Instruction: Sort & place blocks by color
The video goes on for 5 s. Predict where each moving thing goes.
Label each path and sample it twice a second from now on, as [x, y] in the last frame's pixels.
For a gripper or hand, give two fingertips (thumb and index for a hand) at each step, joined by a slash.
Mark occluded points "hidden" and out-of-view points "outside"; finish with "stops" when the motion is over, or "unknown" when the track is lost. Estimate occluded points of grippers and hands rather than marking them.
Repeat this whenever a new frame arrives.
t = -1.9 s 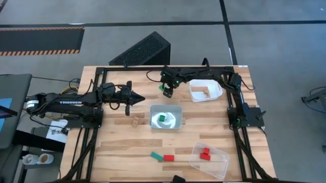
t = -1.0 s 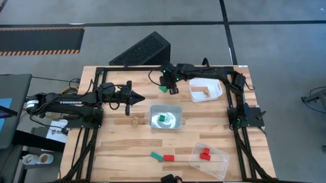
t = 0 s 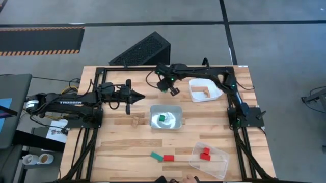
robot's left gripper: [145, 96]/[145, 96] [145, 97]/[145, 97] [145, 98]/[145, 98] [150, 89]/[150, 91] [161, 87]/[161, 90] [168, 92]/[169, 93] [164, 90]/[165, 91] [162, 89]/[163, 90] [169, 85]/[170, 86] [170, 87]/[171, 88] [160, 88]/[161, 89]
robot's right gripper: [165, 87]/[165, 87] [166, 89]/[166, 89] [168, 89]/[168, 89] [170, 94]/[170, 94] [175, 104]/[175, 104] [178, 109]/[178, 109] [181, 111]/[180, 111] [180, 109]/[180, 109] [179, 108]/[179, 108] [179, 109]/[179, 109] [181, 114]/[181, 114]

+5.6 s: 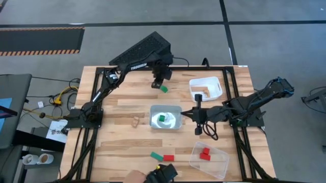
hand on the left: [146, 179]/[147, 175] [131, 178]/[133, 174] [131, 180]/[135, 176] [143, 181]/[150, 175] [143, 180]/[151, 174] [143, 179]/[151, 173] [142, 177]/[150, 172] [140, 174]/[148, 169] [141, 171]/[150, 165] [143, 173]/[154, 167] [136, 178]/[142, 173]
robot's left gripper: [161, 83]/[161, 85] [159, 83]/[158, 84] [158, 75]/[158, 79] [162, 81]/[158, 90] [161, 86]/[157, 93] [165, 85]/[161, 92] [164, 85]/[161, 90] [162, 84]/[162, 85] [160, 76]/[160, 77] [166, 74]/[163, 80] [159, 86]/[156, 90]
robot's right gripper: [181, 114]/[181, 113] [182, 110]/[182, 110] [180, 106]/[180, 105] stops

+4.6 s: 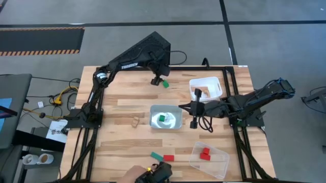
hand on the left: [144, 174]/[154, 167] [135, 179]/[140, 174] [140, 179]/[146, 175] [145, 179]/[152, 175] [146, 178]/[153, 172] [143, 173]/[151, 166] [138, 164]/[145, 157] outside outside outside outside
robot's left gripper: [166, 74]/[163, 81] [158, 86]/[157, 90] [165, 83]/[163, 87] [167, 82]/[167, 83] [164, 89]/[164, 89] [164, 86]/[164, 86] [165, 76]/[165, 76] [161, 61]/[161, 61] [152, 64]/[152, 64] [147, 73]/[147, 73] [148, 76]/[148, 76]
robot's right gripper: [179, 107]/[179, 106] [179, 107]/[179, 107] [179, 107]/[179, 106] [179, 106]/[179, 106] [179, 107]/[179, 107] [179, 109]/[179, 108] [179, 102]/[179, 102] [177, 87]/[177, 87] [168, 87]/[168, 87] [170, 87]/[170, 87] [173, 87]/[173, 87]

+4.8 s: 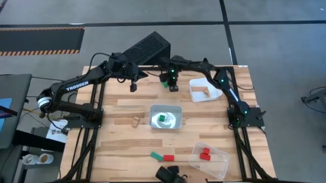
hand on the right: [187, 182]/[184, 177] [185, 177]/[180, 170] [186, 177]/[181, 170] outside outside outside outside outside outside outside outside
robot's left gripper: [148, 75]/[148, 75] [148, 76]/[148, 76] [148, 76]/[148, 76] [147, 77]/[147, 77] [147, 78]/[147, 78] [148, 80]/[148, 80] [148, 82]/[148, 82] [147, 81]/[147, 81] [145, 83]/[145, 83] [149, 82]/[149, 82] [159, 83]/[159, 83]
robot's right gripper: [172, 88]/[172, 88] [171, 84]/[171, 84] [171, 85]/[171, 85] [166, 83]/[166, 83] [168, 80]/[168, 80] [169, 84]/[169, 84] [166, 80]/[166, 80] [150, 81]/[150, 81] [149, 81]/[149, 81] [160, 78]/[160, 78] [170, 76]/[170, 76]

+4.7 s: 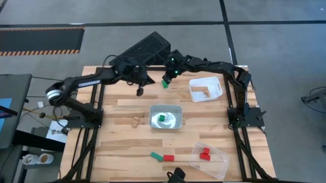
green rectangular block: [165, 84] [165, 84] [165, 84] [166, 84] [167, 81] [167, 78] [168, 77] [168, 77] hidden [168, 77] [173, 74]
clear plastic container: [209, 160] [209, 160] [209, 160] [209, 160] [209, 160] [209, 160] [209, 160] [209, 160] [209, 160] [211, 160] [216, 158]
red cube: [206, 150] [206, 150] [206, 150] [206, 150] [206, 150] [206, 150] [206, 150] [206, 150] [206, 150] [207, 150] [213, 148]
red rectangular block: [205, 157] [205, 157] [205, 157] [205, 157] [205, 157] [205, 157] [205, 157] [205, 157] [205, 157] [206, 156] [212, 154]
robot's left gripper: [154, 82]/[154, 82] [162, 82]/[162, 83] [163, 80]/[163, 84] [164, 80]/[164, 86] [166, 82]/[166, 87] [163, 79]/[164, 84] [158, 70]/[159, 75] [154, 68]/[155, 71] [152, 70]/[153, 73] stops
robot's right gripper: [162, 78]/[162, 78] [174, 76]/[174, 76] [175, 74]/[175, 74] [175, 74]/[175, 74] [176, 75]/[176, 75] [175, 76]/[176, 76] [177, 73]/[177, 73] [168, 77]/[173, 73] [164, 80]/[170, 75] [166, 80]/[171, 77] [173, 77]/[179, 73]

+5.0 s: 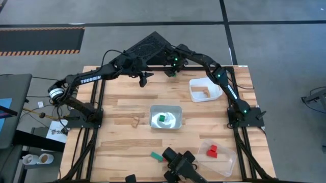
green rectangular block: [173, 74] [172, 74] [172, 74] [170, 80] [168, 89] [166, 99] [167, 113] [170, 117] stops
robot's left gripper: [152, 70]/[153, 74] [152, 71]/[153, 74] [152, 72]/[153, 75] [152, 72]/[153, 75] [147, 71]/[148, 75] [144, 78]/[145, 81] [148, 84]/[149, 87] [151, 97]/[151, 100] [142, 118]/[141, 122] [134, 121]/[134, 127] [135, 121]/[134, 128]
robot's right gripper: [173, 77]/[179, 73] [171, 78]/[175, 73] [172, 77]/[174, 75] [171, 75]/[172, 73] [166, 82]/[167, 79] [168, 101]/[169, 98] [167, 120]/[168, 115] [167, 118]/[169, 110] [169, 128]/[171, 119] [169, 127]/[172, 118] [168, 123]/[172, 114]

